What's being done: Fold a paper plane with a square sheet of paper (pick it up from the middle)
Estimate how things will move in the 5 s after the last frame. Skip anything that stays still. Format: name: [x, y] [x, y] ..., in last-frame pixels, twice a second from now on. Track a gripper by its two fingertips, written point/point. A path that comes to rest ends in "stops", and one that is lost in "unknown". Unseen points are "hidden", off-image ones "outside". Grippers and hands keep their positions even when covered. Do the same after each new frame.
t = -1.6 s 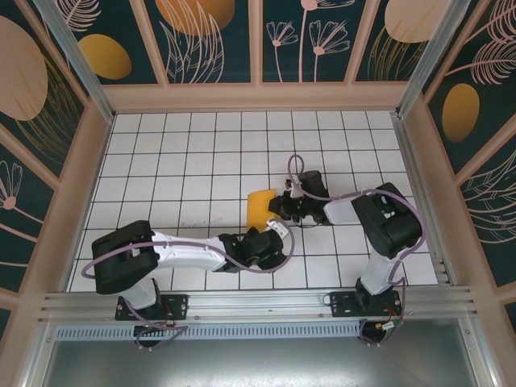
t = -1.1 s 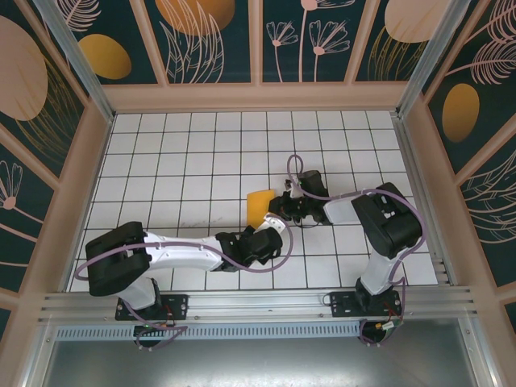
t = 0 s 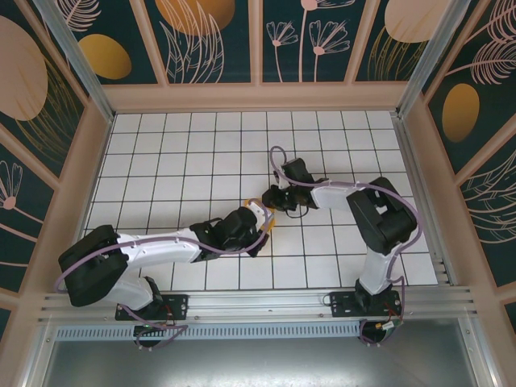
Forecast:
robot's left gripper: [266, 235]/[266, 235] [260, 234]/[260, 234] [253, 232]/[253, 232] stops
robot's right gripper: [263, 203]/[266, 204] [264, 207]/[267, 207] [263, 207]/[267, 207] [263, 207]/[266, 207] [263, 207]/[266, 207] [263, 207]/[266, 207] [263, 207]/[266, 207] [262, 206]/[265, 207] [262, 205]/[266, 206] [273, 216]/[273, 216] [261, 232]/[261, 232]

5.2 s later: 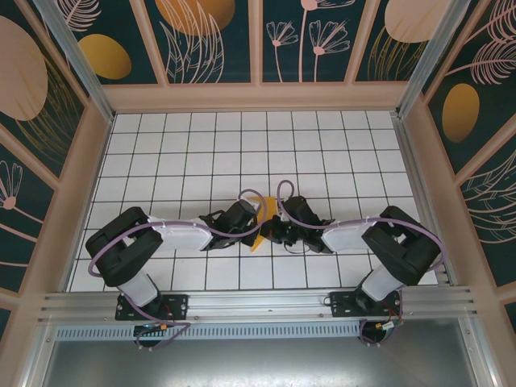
orange folded paper: [261, 219] [262, 219] [262, 219] [262, 219] [262, 219] [262, 219] [262, 219] [265, 217] [270, 213] stops
robot's left gripper: [254, 230]/[254, 230] [255, 229]/[255, 229] [255, 229]/[255, 229] [255, 229]/[255, 229] [255, 229]/[255, 229] [255, 229]/[255, 229] [255, 229]/[255, 229] [257, 228]/[258, 228] [263, 224]/[263, 225] stops
robot's right gripper: [260, 232]/[260, 232] [262, 235]/[263, 235] [269, 226]/[269, 226] [272, 225]/[272, 225] [275, 222]/[275, 223] [275, 220]/[275, 220] [275, 218]/[275, 218] [271, 221]/[271, 221] [270, 237]/[270, 237] [266, 236]/[266, 236] [263, 238]/[264, 238]

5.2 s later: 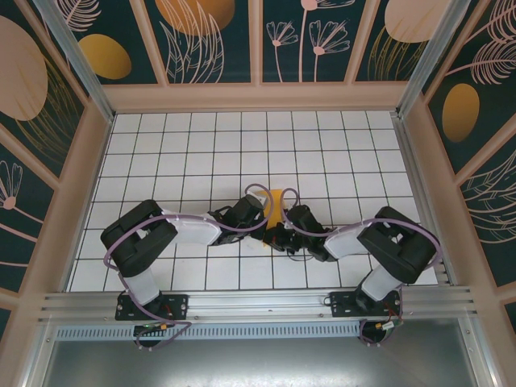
robot's right gripper: [262, 239]/[263, 239] [263, 238]/[263, 238] [263, 239]/[264, 239] [262, 241]/[262, 241] [271, 226]/[271, 226] [276, 223]/[276, 223] [275, 212]/[276, 212] [277, 216]/[278, 216] [283, 213]/[283, 213] [282, 206]/[282, 206] [283, 211]/[283, 211]

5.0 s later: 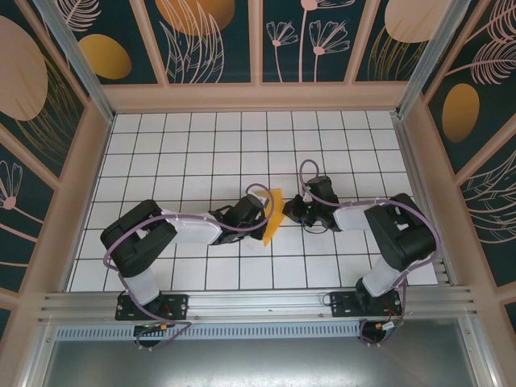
orange folded paper: [270, 213] [265, 216] [261, 218] stops
robot's left gripper: [262, 224]/[263, 224] [258, 227]/[259, 227] [245, 225]/[252, 227] [254, 224]/[254, 224] [251, 227]/[251, 227] [250, 227]/[250, 227] stops
robot's right gripper: [283, 211]/[283, 211] [270, 216]/[271, 216] [267, 224]/[268, 224] [267, 226]/[267, 226] [268, 228]/[269, 228] [279, 221]/[284, 225] [274, 228]/[280, 234] [267, 223]/[274, 228] [262, 224]/[269, 229] [257, 224]/[266, 228] [273, 220]/[282, 227]

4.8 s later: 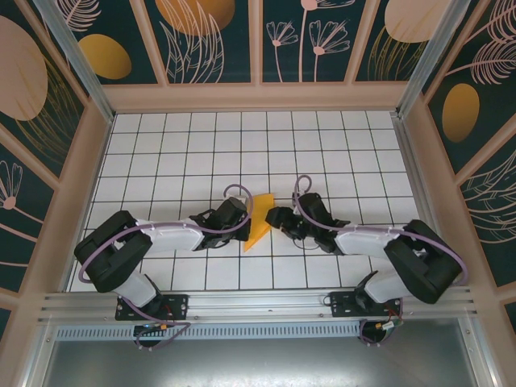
robot's left gripper: [247, 226]/[247, 226] [246, 226]/[247, 226] [242, 226]/[249, 227] [245, 234]/[255, 237] [246, 234]/[256, 236] [245, 235]/[254, 237] [241, 231]/[252, 234] [239, 232]/[250, 234] [240, 231]/[247, 233] stops
robot's right gripper: [266, 217]/[276, 223] [263, 219]/[271, 225] [259, 221]/[262, 223] [261, 221]/[261, 222] [260, 219]/[262, 221] [259, 218]/[261, 220] [258, 217]/[259, 217] [258, 216]/[258, 216] [257, 216]/[257, 216] [256, 214]/[258, 216] [261, 206]/[269, 212]

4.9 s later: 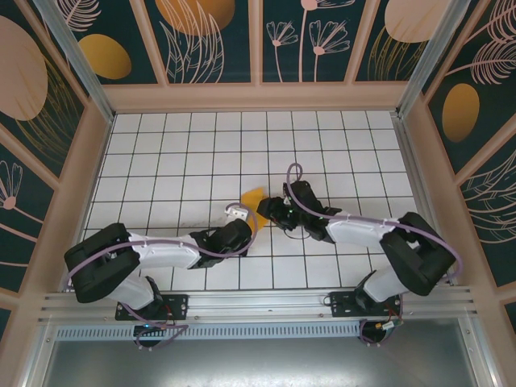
orange folded paper: [255, 215] [260, 222] [264, 227] stops
robot's left gripper: [243, 233]/[243, 233] [245, 240]/[245, 240] [249, 243]/[249, 243] [252, 244]/[252, 244] [254, 244]/[254, 244] stops
robot's right gripper: [258, 209]/[266, 215] [269, 211]/[277, 214] [262, 224]/[266, 226] [260, 228]/[263, 229] [260, 222]/[263, 224] [260, 218]/[264, 220] [258, 208]/[264, 211] [260, 220]/[262, 221] stops

